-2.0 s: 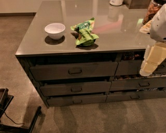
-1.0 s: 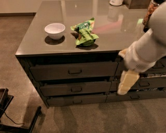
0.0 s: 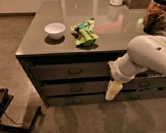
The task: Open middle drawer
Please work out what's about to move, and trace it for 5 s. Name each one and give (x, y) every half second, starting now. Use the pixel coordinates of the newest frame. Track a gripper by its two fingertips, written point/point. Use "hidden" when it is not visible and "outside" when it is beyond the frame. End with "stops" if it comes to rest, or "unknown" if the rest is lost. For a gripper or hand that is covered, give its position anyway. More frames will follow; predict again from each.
robot gripper: (109, 63)/(108, 99) (106, 66)/(106, 102) (100, 73)/(100, 106) (95, 75)/(95, 106) (94, 76)/(94, 106) (93, 78)/(94, 107) (91, 82)/(92, 109) (91, 81)/(92, 108) (92, 80)/(93, 107) (92, 80)/(92, 106) (91, 81)/(91, 105)

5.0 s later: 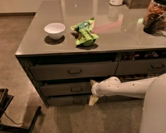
dark gray drawer: (75, 88) (75, 88) (75, 88) (75, 88) (75, 88) (75, 88) (75, 88) (75, 89) (75, 92) stops
robot gripper: (91, 81)/(91, 105) (90, 80)/(89, 103) (88, 79)/(87, 102) (87, 79)/(86, 101) (86, 79)/(86, 100) (86, 80)/(85, 100) (86, 80)/(85, 98) (85, 83)/(85, 96) (85, 87)/(85, 96) (85, 88)/(86, 96) (86, 89)/(86, 97)

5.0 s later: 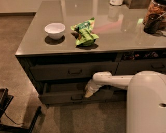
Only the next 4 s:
dark gray drawer: (75, 92) (75, 92) (75, 91) (75, 92) (75, 93) (75, 93) (76, 93) (76, 97) (76, 104)
robot gripper: (86, 89)/(86, 97) (85, 87)/(86, 98) (85, 84)/(86, 104) (85, 85)/(87, 107) (87, 86)/(89, 108) (89, 87)/(90, 110) (90, 89)/(92, 112) (91, 92)/(93, 115) (93, 98)/(95, 119)

